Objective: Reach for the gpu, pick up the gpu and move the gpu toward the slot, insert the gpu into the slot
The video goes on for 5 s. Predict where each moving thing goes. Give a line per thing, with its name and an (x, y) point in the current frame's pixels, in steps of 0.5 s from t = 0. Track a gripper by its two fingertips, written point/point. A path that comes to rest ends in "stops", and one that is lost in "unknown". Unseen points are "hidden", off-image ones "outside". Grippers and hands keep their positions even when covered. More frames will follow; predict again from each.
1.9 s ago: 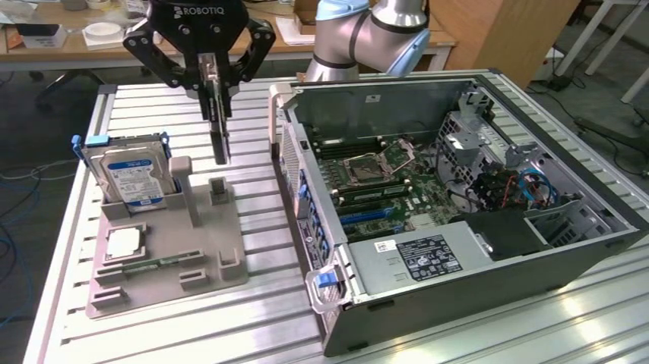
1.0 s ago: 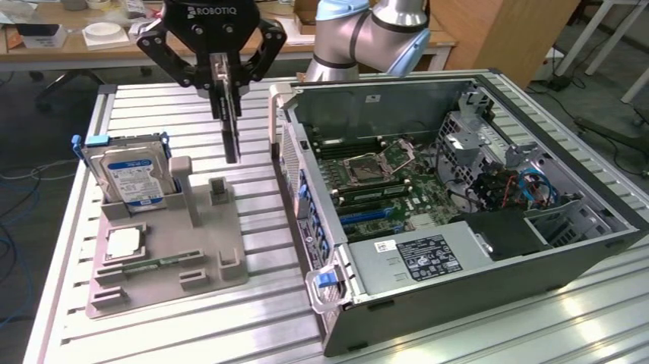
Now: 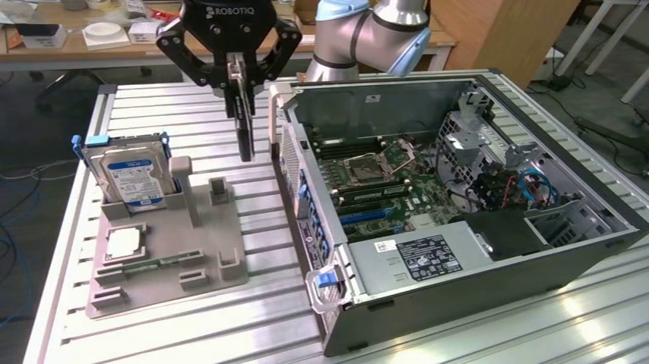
graphics card: (241, 110) (246, 110) (251, 110) (255, 110) (259, 110) (263, 109) (266, 109) (270, 109) (273, 108) (277, 108) (280, 108)
gripper: (248, 117)/(233, 118) (252, 116)/(237, 118) (257, 116)/(242, 118) (261, 116)/(246, 117) (264, 115)/(249, 117) (267, 115)/(253, 117) (270, 115)/(256, 116) (273, 115)/(259, 116) (277, 114)/(262, 116) (281, 114)/(266, 116) (283, 114)/(269, 115)

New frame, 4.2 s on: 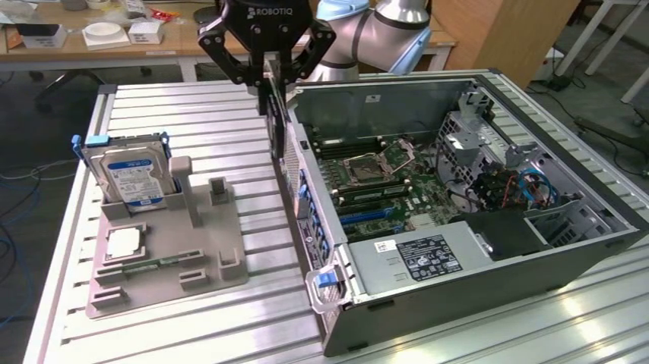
graphics card: (275, 108) (278, 108) (281, 108) (284, 108) (287, 108) (291, 108) (294, 107) (298, 107) (301, 107) (305, 106) (309, 106)
gripper: (278, 114)/(264, 116) (282, 114)/(267, 116) (284, 114)/(270, 115) (286, 114)/(272, 115) (289, 114)/(275, 115) (293, 113)/(279, 115) (296, 113)/(282, 114) (298, 113)/(284, 114) (301, 113)/(287, 114) (305, 112)/(291, 114) (310, 112)/(296, 113)

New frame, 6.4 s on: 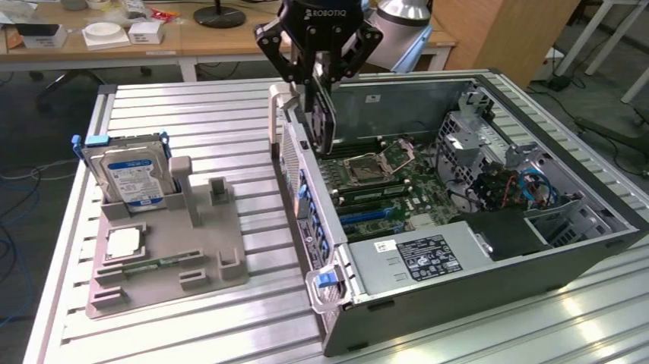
graphics card: (321, 106) (326, 106) (330, 105) (334, 105) (338, 105) (342, 104) (346, 104) (350, 104) (352, 104) (356, 104) (360, 104)
gripper: (320, 111)/(307, 112) (324, 111)/(311, 112) (327, 110)/(314, 112) (331, 110)/(318, 112) (336, 110)/(323, 111) (340, 109)/(327, 111) (343, 109)/(330, 110) (346, 109)/(334, 110) (349, 109)/(337, 110) (352, 108)/(340, 110) (356, 108)/(343, 109)

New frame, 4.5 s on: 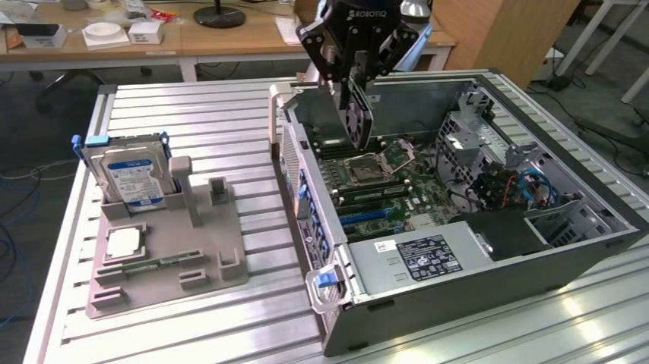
graphics card: (356, 104) (360, 104) (363, 103) (365, 103) (368, 103) (371, 103) (374, 103) (377, 102) (380, 102) (383, 102) (385, 102)
gripper: (352, 108)/(340, 110) (356, 108)/(343, 109) (359, 108)/(347, 109) (362, 108)/(350, 109) (364, 107)/(352, 109) (367, 107)/(354, 109) (370, 107)/(358, 108) (374, 107)/(362, 108) (377, 107)/(365, 108) stops

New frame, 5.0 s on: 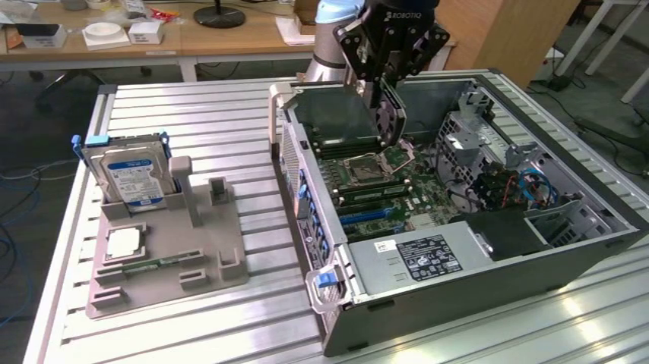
graphics card: (385, 102) (387, 102) (390, 102) (392, 102) (394, 101) (396, 101) (398, 101) (401, 101) (405, 101) (408, 100) (411, 100)
gripper: (381, 106)/(369, 108) (384, 106)/(372, 108) (386, 106)/(374, 107) (388, 106)/(376, 107) (390, 106)/(379, 107) (392, 106)/(381, 107) (395, 106)/(383, 107) (399, 105)/(387, 107) (402, 105)/(390, 107) (405, 105)/(393, 106) (408, 105)/(397, 106)

